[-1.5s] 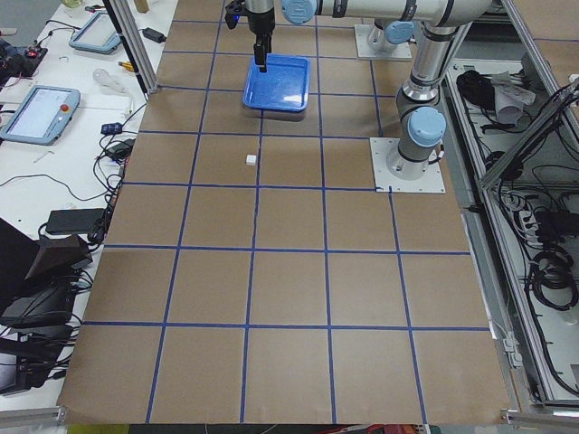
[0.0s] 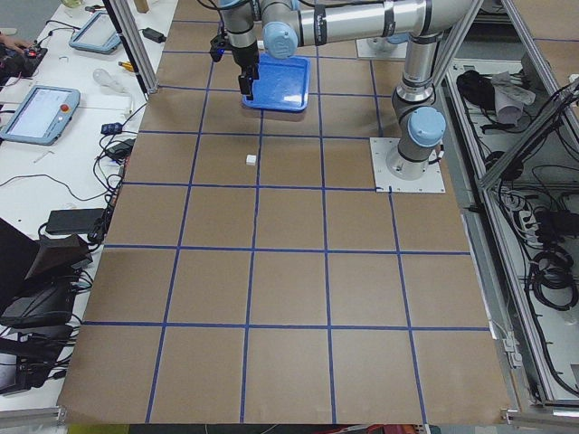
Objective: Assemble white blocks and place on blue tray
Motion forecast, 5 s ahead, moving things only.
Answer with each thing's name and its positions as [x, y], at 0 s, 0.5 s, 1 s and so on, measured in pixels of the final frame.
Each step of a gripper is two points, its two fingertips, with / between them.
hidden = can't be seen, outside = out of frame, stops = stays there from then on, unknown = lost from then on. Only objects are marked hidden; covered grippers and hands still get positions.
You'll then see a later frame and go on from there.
white block: [252, 160] [252, 160] [252, 160] [252, 160] [251, 159] [248, 150] [246, 135] [253, 102] [268, 83] [275, 79] [279, 82]
left gripper: [250, 100]/[249, 91] [242, 131]/[242, 122] [236, 160]/[236, 150] [241, 165]/[242, 155] [246, 167]/[247, 157] [244, 157]/[245, 149] [243, 140]/[245, 134] [251, 107]/[252, 101] [266, 88]/[266, 82] [273, 84]/[273, 79] [276, 87]/[277, 81]
right gripper: outside outside outside outside [242, 23]/[262, 22] [248, 33]/[267, 32] [253, 42]/[270, 42] [254, 44]/[267, 44] outside outside outside

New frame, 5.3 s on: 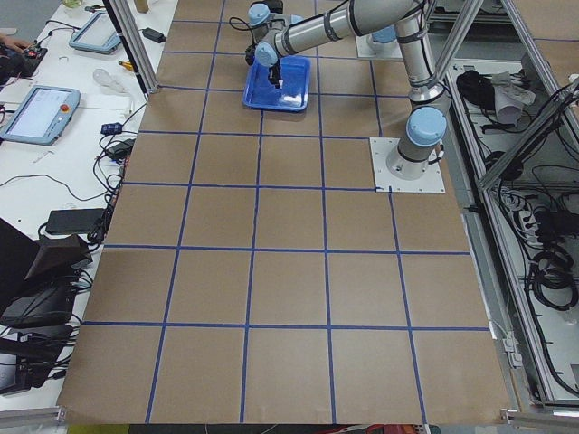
left gripper: [278, 89]/[279, 82] [278, 90]/[279, 83] [277, 91]/[278, 84] [268, 91]/[269, 84] [260, 91]/[260, 84] [258, 90]/[258, 83] [262, 89]/[262, 82] stops
right gripper: outside outside [276, 60]/[285, 60] [276, 67]/[285, 67] [276, 74]/[285, 74] [276, 77]/[285, 77] [275, 78]/[285, 78] [275, 79]/[286, 79] [274, 79]/[287, 79] [272, 80]/[288, 79] [271, 57]/[287, 56]

